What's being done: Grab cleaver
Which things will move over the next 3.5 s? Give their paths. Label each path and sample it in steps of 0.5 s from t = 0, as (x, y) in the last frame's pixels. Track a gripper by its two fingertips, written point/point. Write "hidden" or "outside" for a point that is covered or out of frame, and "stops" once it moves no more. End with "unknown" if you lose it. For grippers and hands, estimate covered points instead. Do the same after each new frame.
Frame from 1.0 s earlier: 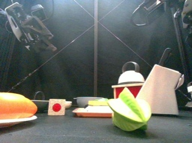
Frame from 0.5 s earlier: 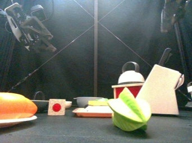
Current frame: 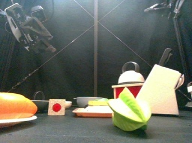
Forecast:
right gripper: (145, 11)/(175, 17) (159, 37)/(163, 36) (162, 38)/(165, 40) (165, 40)/(167, 44) (167, 42)/(169, 48) (166, 48)/(170, 54) (166, 51)/(169, 58) (166, 52)/(168, 57)

